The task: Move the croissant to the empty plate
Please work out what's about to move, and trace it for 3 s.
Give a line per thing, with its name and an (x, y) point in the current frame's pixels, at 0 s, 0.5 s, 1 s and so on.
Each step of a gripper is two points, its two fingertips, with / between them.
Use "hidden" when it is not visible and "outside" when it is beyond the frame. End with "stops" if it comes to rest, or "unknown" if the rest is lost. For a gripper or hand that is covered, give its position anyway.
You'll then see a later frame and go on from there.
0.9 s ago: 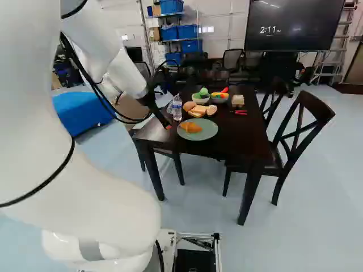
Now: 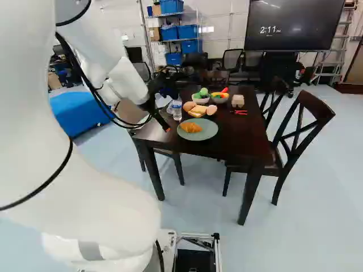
robot's right gripper: (156, 117)/(170, 133) (153, 120)/(169, 135) (149, 123)/(168, 136) (147, 126)/(169, 136) (148, 127)/(172, 134) (150, 129)/(175, 132) (153, 130)/(178, 131)

